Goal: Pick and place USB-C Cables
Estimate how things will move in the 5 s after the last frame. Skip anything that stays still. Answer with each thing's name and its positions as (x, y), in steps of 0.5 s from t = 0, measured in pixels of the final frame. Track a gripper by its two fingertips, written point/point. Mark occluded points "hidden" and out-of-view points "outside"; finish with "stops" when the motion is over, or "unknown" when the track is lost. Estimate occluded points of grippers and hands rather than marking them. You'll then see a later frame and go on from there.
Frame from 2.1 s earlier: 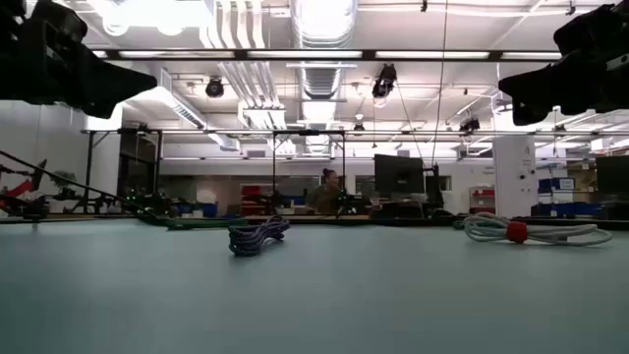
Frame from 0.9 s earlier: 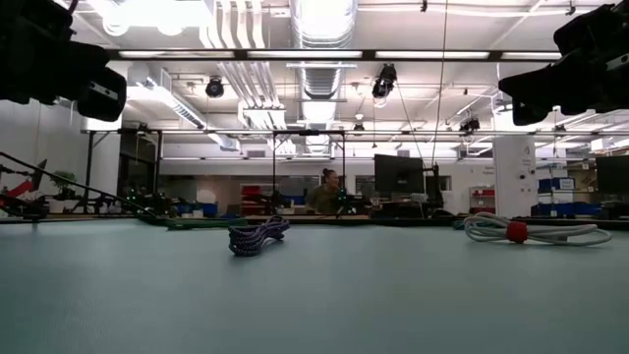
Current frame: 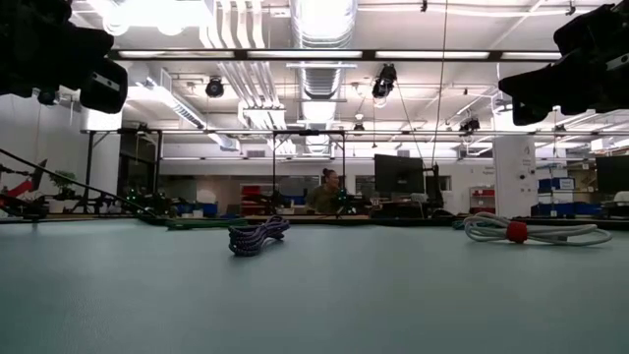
robot's left gripper: (108, 46)/(106, 45) outside outside outside outside outside stops
robot's right gripper: (491, 116)/(491, 116) (491, 116)/(491, 116) (486, 71)/(486, 71) (464, 63)/(464, 63) (412, 77)/(412, 77) (370, 109)/(370, 109) (363, 149)/(363, 149) (377, 178)/(377, 178) (407, 209)/(407, 209) (438, 215)/(438, 215) (450, 216)/(458, 213)

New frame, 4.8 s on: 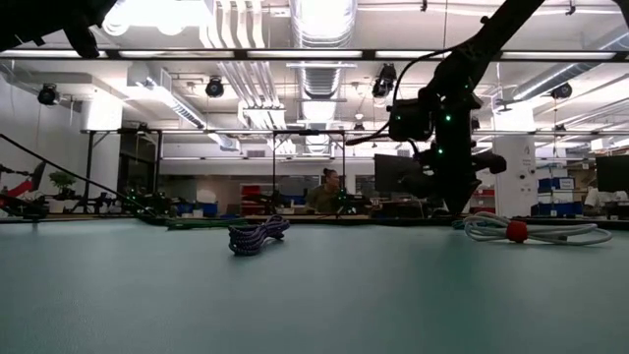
teal coiled cable: (472, 224) (472, 224) (472, 224) (472, 224) (472, 224) (472, 224) (472, 224) (472, 224) (472, 224) (472, 224) (437, 187)
robot's right gripper: (447, 220)/(449, 219) (443, 214)/(459, 209) (456, 220)/(474, 217) (454, 218)/(469, 217) (458, 224)/(470, 225) (456, 229)/(466, 229) (455, 215)/(463, 215) (442, 220)/(464, 220) (449, 235)/(473, 234) (455, 239)/(464, 238) (442, 216)/(444, 216)

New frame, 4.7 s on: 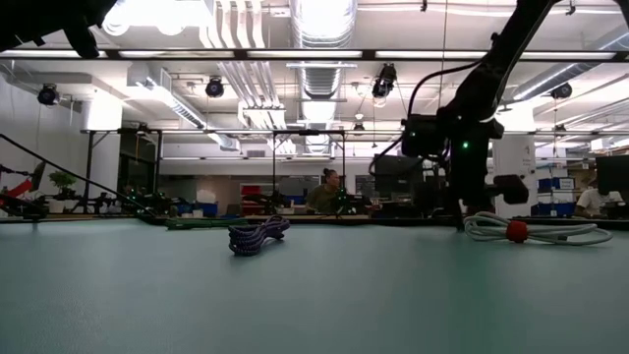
teal coiled cable: (472, 224) (413, 162) (355, 100) (307, 56) (314, 35) (365, 11) (386, 2) (386, 4) (383, 2) (379, 4) (365, 3)
robot's right gripper: (456, 238)/(458, 238) (423, 187)/(425, 187) (348, 114)/(348, 114) (310, 88)/(311, 89) (313, 52)/(313, 53) outside outside outside outside outside outside

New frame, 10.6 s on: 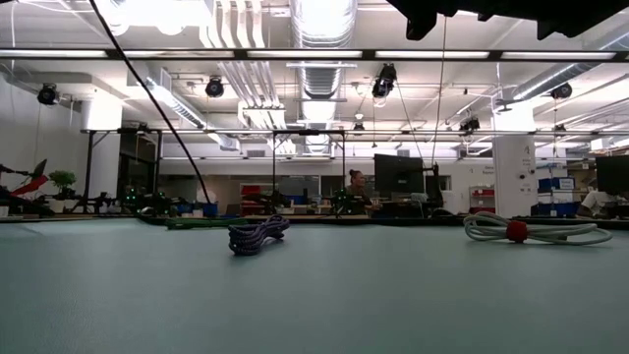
robot's left gripper: outside outside outside outside outside outside (166, 108)/(176, 100) (197, 172)/(205, 171) (204, 195)/(211, 195) (205, 193)/(211, 195) (208, 191)/(217, 192)

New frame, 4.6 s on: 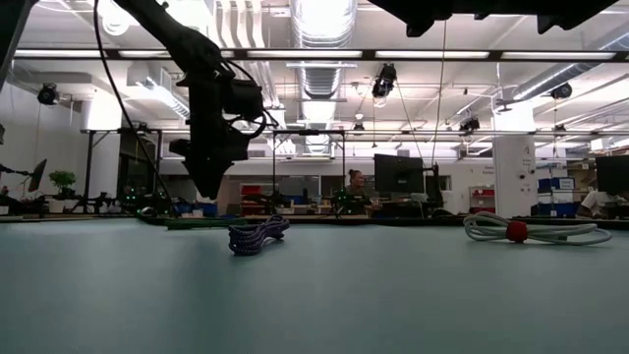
green coiled cable: (206, 223) (206, 223) (206, 223) (206, 223) (206, 223) (206, 223) (206, 223) (237, 152) (289, 33) (300, 4) hidden
robot's left gripper: (205, 194)/(211, 195) (209, 186)/(217, 186) (208, 200)/(214, 201) (205, 212)/(212, 214) (205, 214)/(211, 216) (203, 219)/(209, 221) (204, 221)/(205, 222) (228, 174)/(228, 174) (282, 24)/(282, 24) outside outside
robot's right gripper: outside/(353, 10) outside/(352, 8) (356, 0)/(351, 12) (356, 2)/(351, 13) (356, 3)/(351, 14) (356, 3)/(351, 14) (356, 3)/(351, 15) (356, 4)/(351, 15) (356, 3)/(351, 14) (357, 3)/(352, 14) outside/(371, 7)

